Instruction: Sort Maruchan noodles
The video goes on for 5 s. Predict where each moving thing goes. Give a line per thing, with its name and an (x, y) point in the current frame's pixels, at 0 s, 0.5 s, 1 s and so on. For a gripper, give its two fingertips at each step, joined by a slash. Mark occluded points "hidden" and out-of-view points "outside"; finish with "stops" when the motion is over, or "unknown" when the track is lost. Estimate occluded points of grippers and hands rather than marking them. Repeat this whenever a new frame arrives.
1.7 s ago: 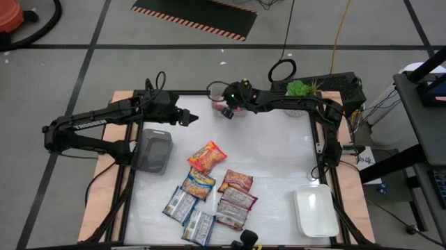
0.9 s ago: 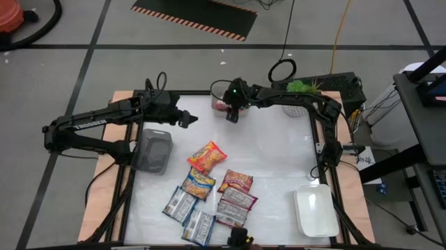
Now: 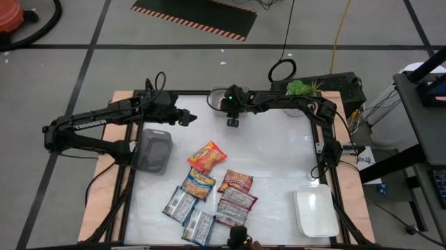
red and white noodle packet: (232, 102) (238, 99) (242, 97) (236, 103) stops
translucent plastic container: (231, 100) (238, 97) (241, 96) (236, 102) stops
robot's left gripper: (189, 116)/(197, 117) (189, 118)/(197, 119) (189, 118)/(198, 120) (190, 118)/(198, 120) (190, 120)/(198, 122) (190, 122)/(198, 124) (186, 140)/(192, 148) (192, 151)/(192, 164) (185, 156)/(183, 168) (191, 156)/(188, 168) (187, 156)/(187, 167)
robot's right gripper: (227, 108)/(228, 103) (227, 105)/(227, 105) (234, 102)/(234, 102) (228, 114)/(228, 114) (231, 112)/(231, 112) (228, 110)/(229, 106) (225, 112)/(228, 107) (233, 128)/(236, 124) (236, 139)/(240, 134) (241, 148)/(245, 143) (242, 147)/(245, 141)

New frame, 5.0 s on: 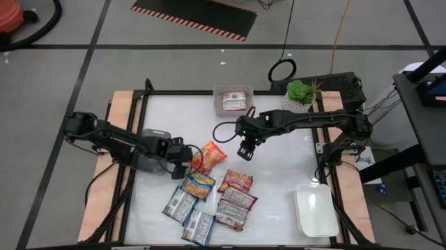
orange Maruchan noodle packet: (207, 158) (208, 157) (210, 157) (216, 153) (218, 140) (222, 134) (227, 128) (219, 107) (217, 103) stops
robot's left gripper: (187, 156)/(187, 167) (192, 155)/(193, 164) (194, 156)/(194, 158) (205, 149)/(205, 150) (214, 134)/(214, 134) (222, 137)/(222, 137) (225, 118)/(225, 118) (212, 95)/(212, 95) (211, 91)/(211, 91) stops
robot's right gripper: (242, 147)/(245, 141) (242, 147)/(245, 142) (240, 147)/(243, 141) (230, 144)/(232, 138) (238, 126)/(242, 117) (246, 121)/(250, 115) (246, 119)/(248, 110) (245, 117)/(245, 107) (239, 119)/(240, 110) (237, 112)/(236, 104) (218, 114)/(216, 106)

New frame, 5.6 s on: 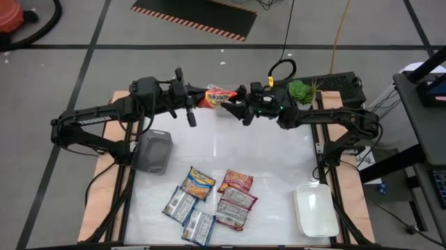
orange Maruchan noodle packet: (216, 99) (213, 98) (215, 96) (216, 97) (216, 101) (215, 100) (214, 97) (214, 94) (216, 96) (217, 97) (215, 87)
robot's left gripper: (214, 91)/(214, 91) (211, 83)/(211, 83) (213, 85)/(213, 85) (215, 92)/(215, 92) (213, 92)/(213, 92) (207, 80)/(207, 80) (207, 76)/(207, 76) (209, 79)/(209, 79) (212, 84)/(212, 84) (211, 84)/(212, 87) (186, 69)/(190, 78)
robot's right gripper: (222, 104)/(220, 95) (221, 105)/(218, 98) (218, 102)/(217, 94) (218, 101)/(217, 94) (232, 97)/(225, 89) (220, 114)/(216, 106) (216, 106)/(219, 90) (219, 98)/(221, 85) (219, 98)/(219, 88) (219, 98)/(219, 91) (220, 90)/(221, 85)

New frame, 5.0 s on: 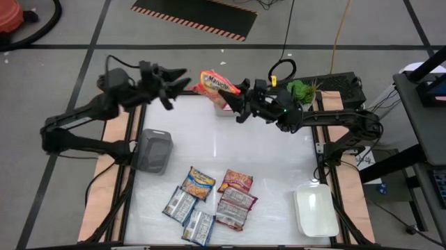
orange Maruchan noodle packet: (215, 87) (226, 74) (232, 69) (231, 77) (229, 85) (233, 92) (234, 94) (233, 97) (234, 101) stops
robot's left gripper: (186, 69)/(190, 78) (169, 84)/(176, 89) (184, 82)/(193, 87) (198, 93)/(205, 97) (204, 105)/(211, 110) (204, 105)/(210, 112) (204, 106)/(210, 115) (204, 112)/(209, 121) (202, 124)/(206, 134) (203, 132)/(205, 144) (204, 137)/(204, 149)
robot's right gripper: (220, 90)/(221, 85) (229, 72)/(231, 71) (237, 62)/(239, 61) (232, 73)/(233, 73) (229, 81)/(232, 81) (232, 87)/(235, 87) (233, 88)/(237, 88) (232, 90)/(237, 90) (239, 78)/(245, 76) (243, 100)/(248, 94) (248, 115)/(254, 108)

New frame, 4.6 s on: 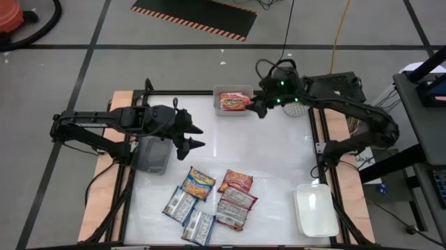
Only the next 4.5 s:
robot's left gripper: (203, 133)/(205, 145) (204, 137)/(205, 148) (211, 137)/(213, 149) (222, 157)/(223, 166) (224, 170)/(225, 176) (225, 179)/(230, 184) (220, 183)/(231, 187) (222, 182)/(233, 181) (228, 182)/(236, 180) (228, 183)/(233, 182)
robot's right gripper: (245, 106)/(250, 100) (249, 115)/(256, 108) (253, 127)/(259, 122) (260, 125)/(265, 122) (266, 142)/(267, 138) (273, 147)/(272, 140) (275, 146)/(274, 140) (273, 141)/(273, 134) stops

